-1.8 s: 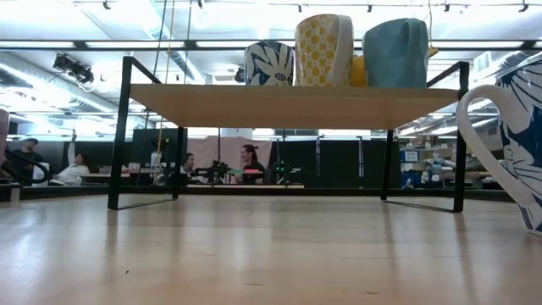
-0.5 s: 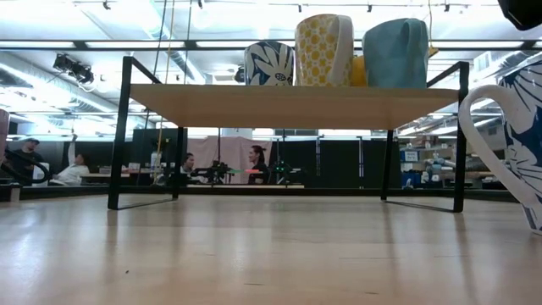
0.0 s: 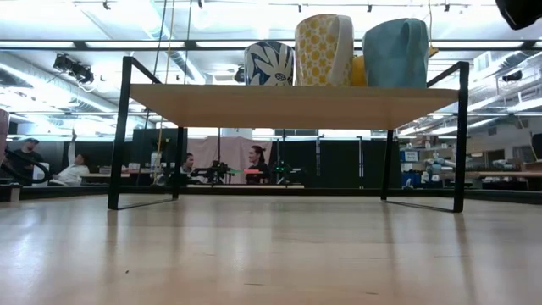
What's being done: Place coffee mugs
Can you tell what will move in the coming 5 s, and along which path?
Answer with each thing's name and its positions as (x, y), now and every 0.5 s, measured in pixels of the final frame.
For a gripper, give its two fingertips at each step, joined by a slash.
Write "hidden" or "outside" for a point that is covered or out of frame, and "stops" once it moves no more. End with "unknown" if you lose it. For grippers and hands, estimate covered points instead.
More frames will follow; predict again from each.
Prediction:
blue and white floral mug: hidden (517, 42) hidden hidden hidden (243, 21) (255, 32) (262, 38) (262, 38) (261, 39) (263, 42)
robot's right gripper: outside outside outside outside outside (257, 0)/(257, 2) (264, 10)/(264, 12) (266, 30)/(266, 31) (264, 30)/(264, 33) (264, 31)/(264, 34) (263, 36)/(263, 39)

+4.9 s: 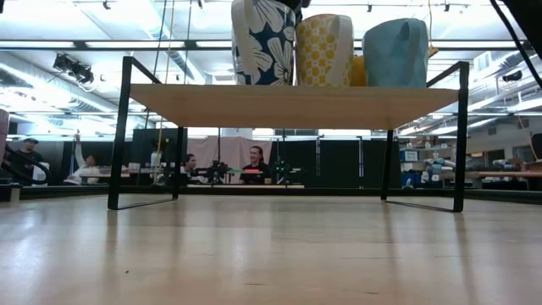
robot's right gripper: (263, 36)/(263, 39) (263, 36)/(263, 39) (262, 33)/(262, 38) (259, 30)/(259, 37) (259, 30)/(259, 37) (260, 27)/(259, 38) (258, 9)/(259, 22) outside/(259, 14) (262, 10)/(263, 23) (264, 14)/(269, 32) (264, 11)/(268, 31)

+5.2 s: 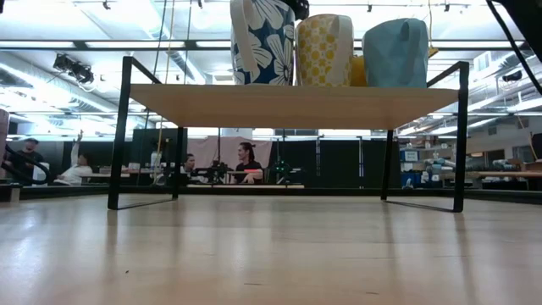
robot's right gripper: (264, 12)/(268, 32) (265, 22)/(269, 41) (266, 31)/(270, 49) (266, 33)/(270, 48) (267, 37)/(270, 49) (267, 38)/(270, 48) (268, 38)/(269, 45) (267, 35)/(269, 46) (264, 19)/(266, 33) outside outside

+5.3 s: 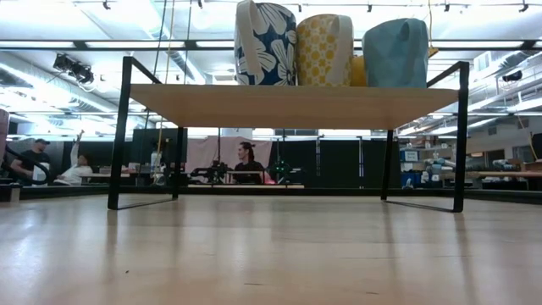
purple mug: (3, 140) (3, 140) (3, 140) (3, 140) (3, 140) (3, 140) (3, 141) (3, 142) (5, 146) (11, 153) (14, 124)
robot's left gripper: outside outside outside outside outside outside (2, 118)/outside (2, 123)/outside (2, 123)/outside (3, 122)/(2, 122) (9, 97)/(9, 97)

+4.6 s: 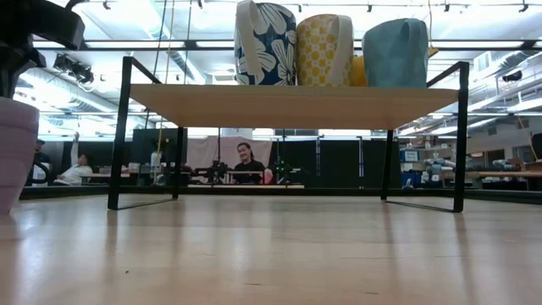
purple mug: (12, 154) (14, 117) (61, 25) (150, 10) (183, 44) (202, 67) (207, 69) stops
robot's left gripper: (3, 123)/(2, 122) (11, 86)/(11, 86) outside outside (184, 30)/(184, 30) (198, 68)/(198, 68) (202, 72)/(203, 71) (203, 72)/(204, 70) (204, 73)/(208, 68) (204, 32)/(207, 25) outside

